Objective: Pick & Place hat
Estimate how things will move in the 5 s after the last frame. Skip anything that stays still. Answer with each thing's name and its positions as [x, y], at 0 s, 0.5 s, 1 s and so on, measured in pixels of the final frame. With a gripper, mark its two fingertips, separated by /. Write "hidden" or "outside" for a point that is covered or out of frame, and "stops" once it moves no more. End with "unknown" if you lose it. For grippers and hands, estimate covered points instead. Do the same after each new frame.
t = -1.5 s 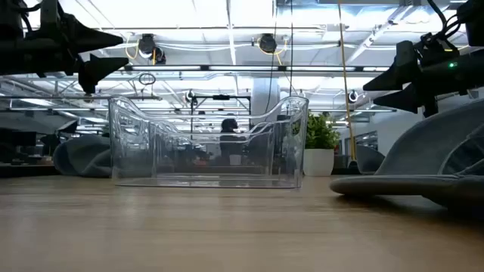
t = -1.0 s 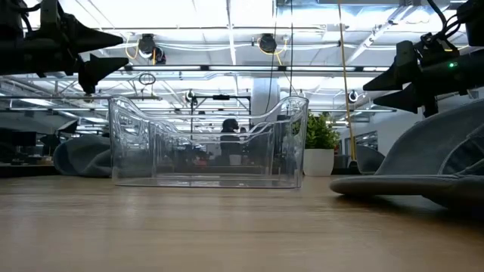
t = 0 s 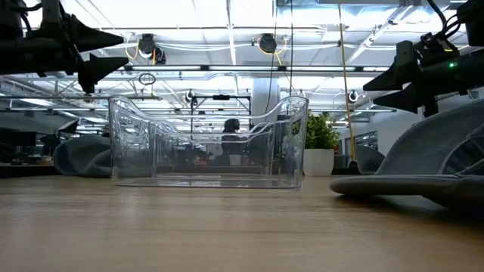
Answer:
robot's left gripper: [131, 60]/[125, 39] [131, 57]/[122, 35] [122, 31]/[113, 6] [131, 6]/outside [136, 2]/outside [136, 23]/[150, 8] [141, 38]/[157, 27] [122, 46]/[142, 37] [119, 34]/[141, 31] [119, 40]/[140, 38] [101, 55]/[122, 56]

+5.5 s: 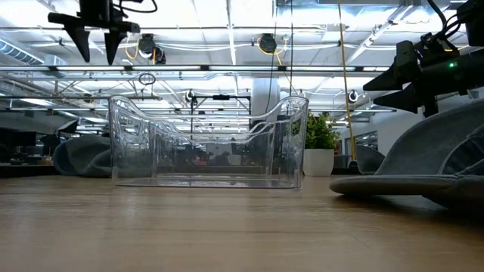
dark gray baseball cap: [115, 159] [115, 159] [115, 159] [115, 159] [115, 159] [116, 159] [117, 156] [123, 145] [119, 136] [116, 127] [125, 101]
clear plastic bin: [214, 152] [214, 152] [214, 152] [214, 152] [214, 152] [215, 152] [220, 152] stops
robot's left gripper: [88, 62]/[111, 65] [84, 85]/[108, 88] [86, 114]/[110, 116] [94, 132]/[117, 133] [96, 147]/[118, 149] [111, 152]/[120, 153] [121, 151]/[122, 151] [128, 127]/[128, 127] [121, 110]/[121, 110] [117, 100]/[117, 100] [121, 84]/[121, 83]

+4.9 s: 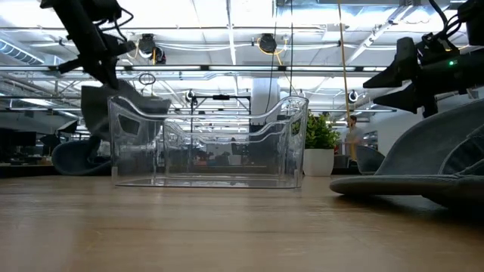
dark gray baseball cap: [121, 112] [141, 56] [144, 2] [157, 1] [169, 0] [188, 0] [207, 0] [228, 0] hidden [244, 0] [251, 0]
robot's left gripper: [118, 90]/[119, 90] [128, 35]/[128, 35] outside outside outside outside outside outside outside outside outside
robot's right gripper: [366, 90]/[376, 101] [366, 83]/[375, 98] [368, 30]/[374, 47] outside outside outside outside outside outside outside outside

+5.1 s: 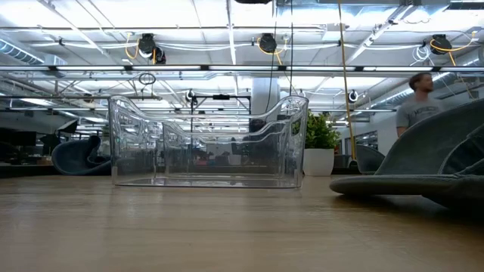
dark gray baseball cap: [253, 0] [254, 0] [275, 0] hidden hidden hidden hidden hidden hidden hidden [213, 0]

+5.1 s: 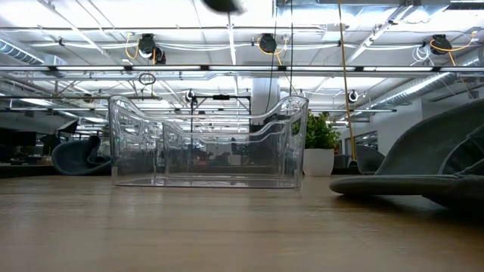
dark gray baseball cap: [213, 0] [216, 8] [189, 23] [180, 54] [185, 93] [187, 116] [185, 123] stops
robot's left gripper: outside outside outside [199, 14]/[199, 12] [199, 52]/[200, 51] [196, 80]/[197, 79] [193, 85]/[203, 75] [188, 62]/[201, 42] outside outside outside
robot's right gripper: outside outside outside outside outside outside outside outside outside outside outside/[329, 10]

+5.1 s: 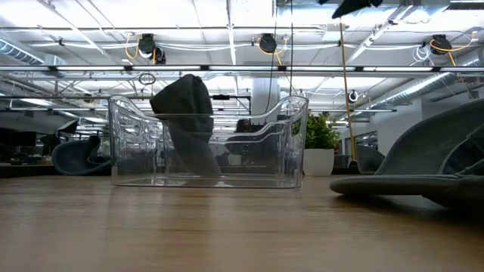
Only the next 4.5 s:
gray baseball cap: [380, 161] [380, 161] [380, 161] [380, 161] [380, 161] [380, 161] [381, 161] [378, 153] [371, 137] [365, 119]
robot's right gripper: [321, 5]/[333, 17] [324, 43]/[346, 51] [330, 78]/[358, 78] [352, 107]/[382, 101] [358, 148]/[389, 145] [360, 156]/[387, 154] [373, 155]/[374, 155] [367, 143]/[367, 143] [363, 107]/[363, 107] [356, 92]/[356, 92]

